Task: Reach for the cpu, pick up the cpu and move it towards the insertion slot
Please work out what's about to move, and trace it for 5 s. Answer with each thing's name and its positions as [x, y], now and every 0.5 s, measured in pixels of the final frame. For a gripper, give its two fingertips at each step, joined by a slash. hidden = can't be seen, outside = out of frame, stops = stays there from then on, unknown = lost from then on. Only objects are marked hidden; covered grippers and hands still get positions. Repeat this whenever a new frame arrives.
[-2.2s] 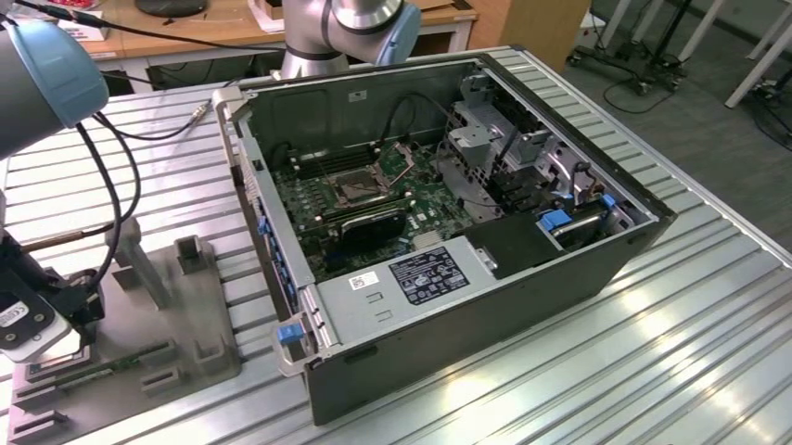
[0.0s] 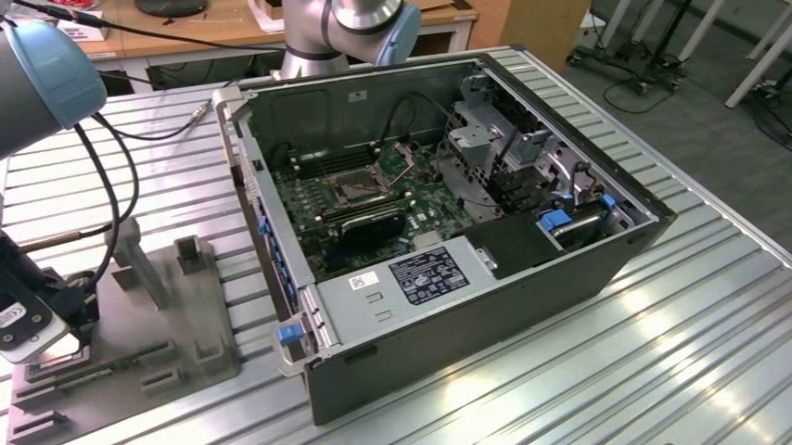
silver square CPU: [54, 350] [54, 350] [54, 348] [51, 345] [50, 343] [49, 342] [47, 340] [45, 338] [43, 336] stops
gripper: [88, 337]/[40, 352] [87, 337]/[40, 352] [87, 337]/[40, 351] [84, 334]/[36, 349] [83, 333]/[35, 347] [82, 332]/[34, 347] [81, 331]/[32, 346] [79, 330]/[31, 345] [78, 328]/[29, 343] stops

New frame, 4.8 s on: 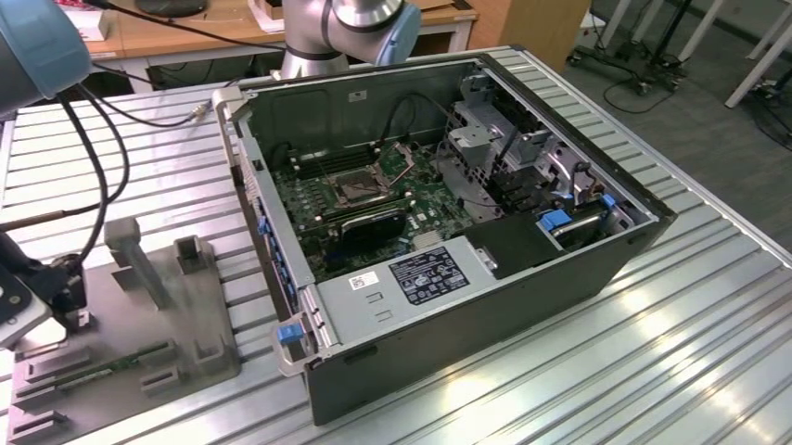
silver square CPU: [40, 333] [38, 332] [37, 331] [36, 330] [35, 330] [33, 328] [31, 327] [29, 325] [27, 324] stops
gripper: [75, 325]/[25, 340] [73, 324]/[23, 339] [72, 323]/[22, 338] [71, 322]/[21, 337] [71, 322]/[20, 337] [69, 320]/[18, 335] [68, 319]/[17, 334] [67, 317]/[15, 333] [65, 316]/[13, 331] stops

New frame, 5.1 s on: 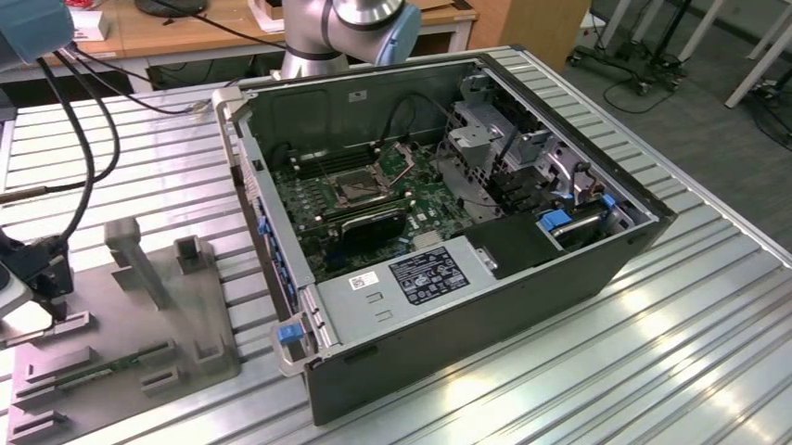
silver square CPU: [22, 320] [20, 317] [17, 315] [14, 312] [12, 310] [10, 307] [8, 305] [6, 303] [4, 301] stops
gripper: [62, 313]/[9, 328] [60, 311]/[7, 326] [57, 308]/[4, 324] [55, 306]/[1, 322] [52, 304]/outside [49, 301]/outside [47, 298]/outside [45, 296]/outside [44, 296]/outside [43, 294]/outside [39, 290]/outside

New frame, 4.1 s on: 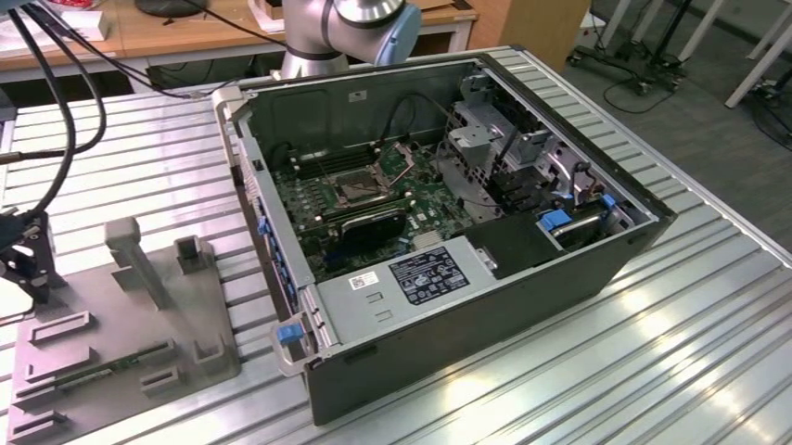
silver square CPU: [4, 300] [3, 297] [2, 294] [2, 291] [1, 287] [0, 283] [0, 282] hidden hidden hidden hidden
gripper: [44, 296]/outside [42, 294]/outside [38, 289]/outside [33, 284]/outside [27, 279]/outside [22, 274]/outside [19, 271]/outside [19, 271]/outside [17, 269]/outside [15, 266]/outside [11, 262]/outside

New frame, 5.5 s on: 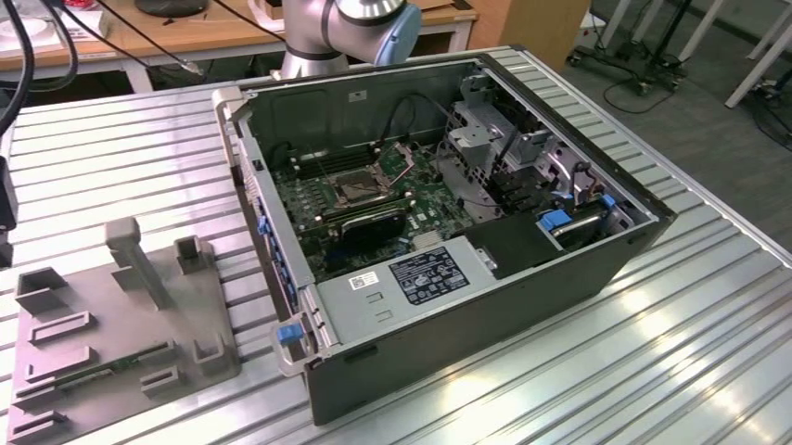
gripper: [8, 258]/outside [4, 254]/outside [1, 251]/outside outside outside outside outside outside outside outside outside

